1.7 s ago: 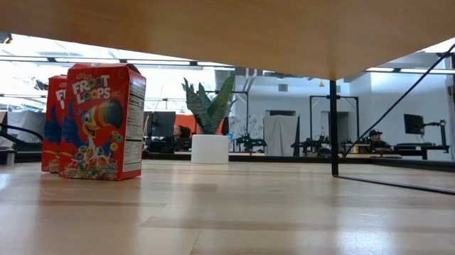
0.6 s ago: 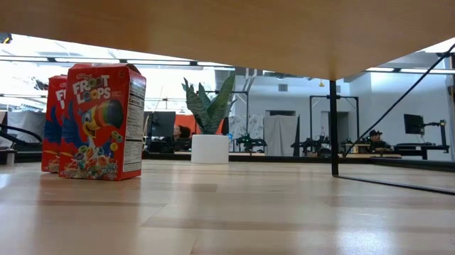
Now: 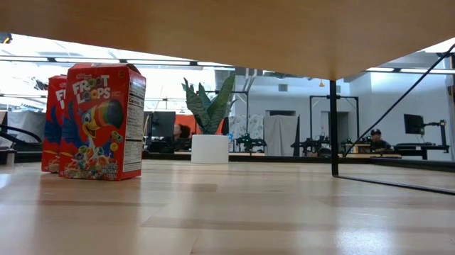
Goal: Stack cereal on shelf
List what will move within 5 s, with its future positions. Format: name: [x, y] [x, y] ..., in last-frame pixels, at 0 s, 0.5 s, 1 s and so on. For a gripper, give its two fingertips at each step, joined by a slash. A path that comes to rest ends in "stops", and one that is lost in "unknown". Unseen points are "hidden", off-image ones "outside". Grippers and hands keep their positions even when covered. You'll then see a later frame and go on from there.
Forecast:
red Froot Loops box: [80, 125] [80, 125] [80, 125] [80, 125] [81, 124] [83, 108] [85, 67] hidden hidden hidden hidden
black gripper: outside outside outside [62, 87]/[87, 90] [69, 87]/[87, 90] [74, 71]/[89, 73] [78, 29]/[93, 33] outside outside outside outside

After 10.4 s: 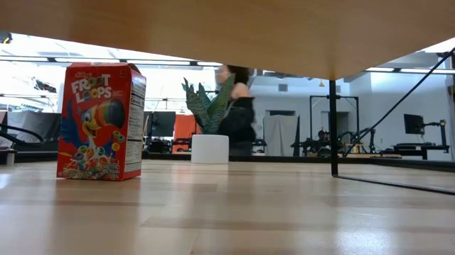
black gripper: outside outside outside [67, 46]/[106, 60] [64, 57]/[105, 69] [62, 63]/[102, 73] [60, 70]/[100, 78] outside outside outside outside

